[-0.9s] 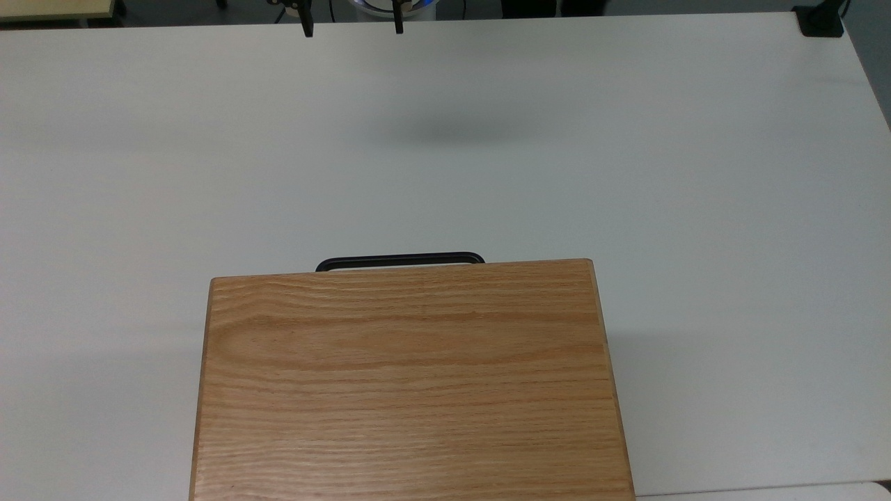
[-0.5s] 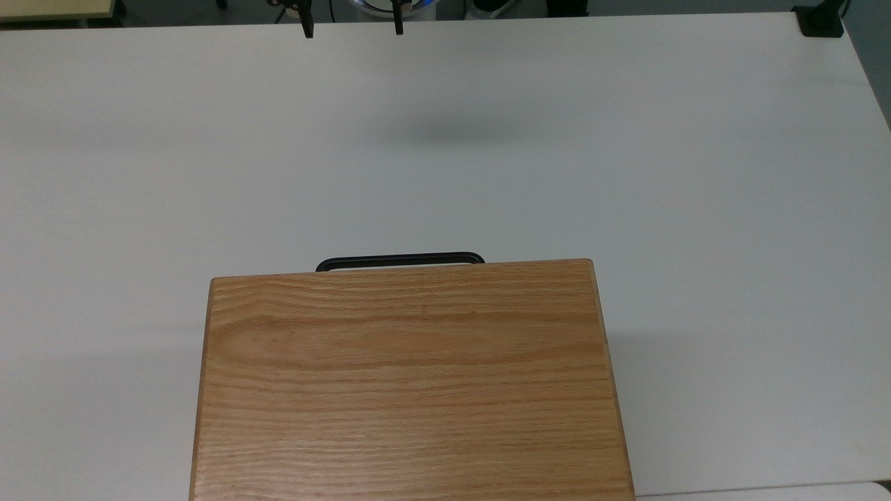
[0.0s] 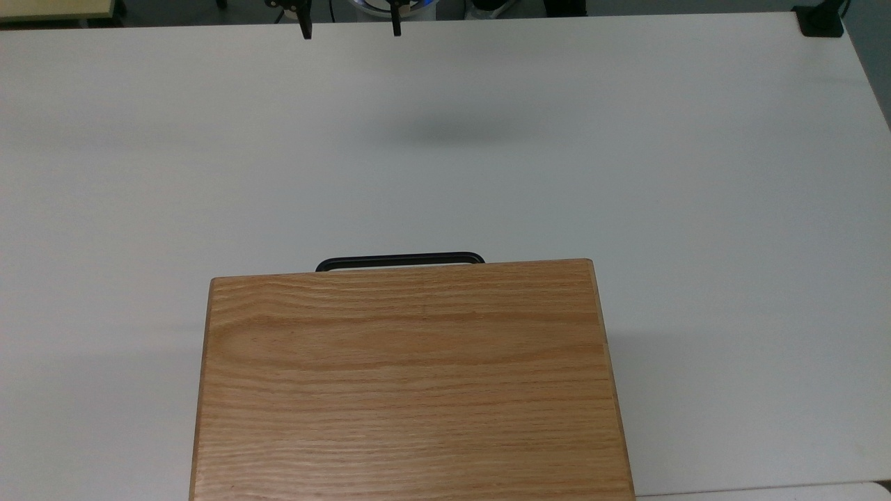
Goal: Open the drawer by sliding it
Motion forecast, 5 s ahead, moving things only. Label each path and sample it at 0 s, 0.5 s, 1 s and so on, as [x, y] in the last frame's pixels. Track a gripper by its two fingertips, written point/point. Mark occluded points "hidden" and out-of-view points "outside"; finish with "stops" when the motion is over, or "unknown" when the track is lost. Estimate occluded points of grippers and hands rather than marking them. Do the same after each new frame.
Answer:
wooden drawer with black handle: [409, 380] [409, 380] [409, 380] [409, 380] [409, 380] [409, 380] [409, 380] [409, 377] [407, 335] [405, 276] [403, 232]
gripper: [315, 34]/[395, 31] [328, 46]/[403, 58] [353, 70]/[399, 102] [361, 110]/[394, 144] [378, 186]/[391, 212] [379, 235]/[384, 256] [380, 250]/[384, 269] [382, 258]/[383, 265] [383, 227]/[385, 235] [382, 165]/[385, 173] [381, 124]/[386, 133]

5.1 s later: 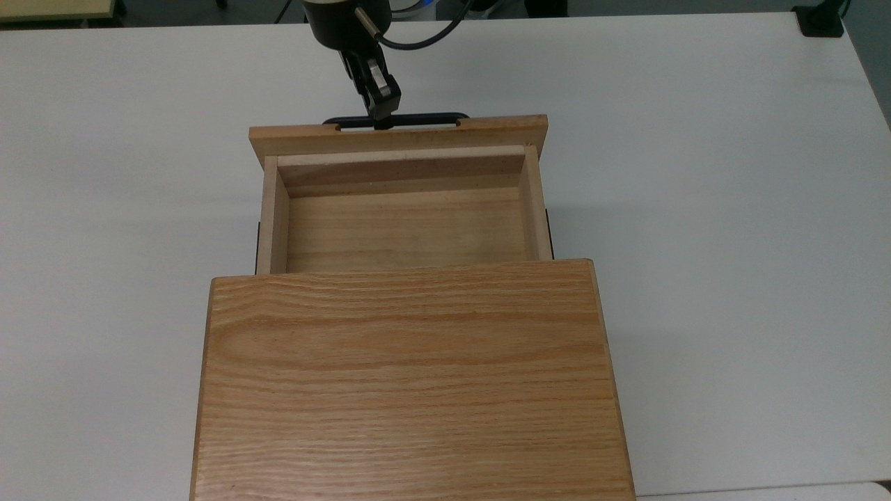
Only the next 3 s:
wooden drawer with black handle: [402, 223] [399, 193] stops
gripper: [381, 118]/[385, 126] [378, 89]/[384, 98] [388, 77]/[408, 101] [356, 21]/[408, 60] outside [272, 2]/[353, 12] [310, 8]/[387, 17]

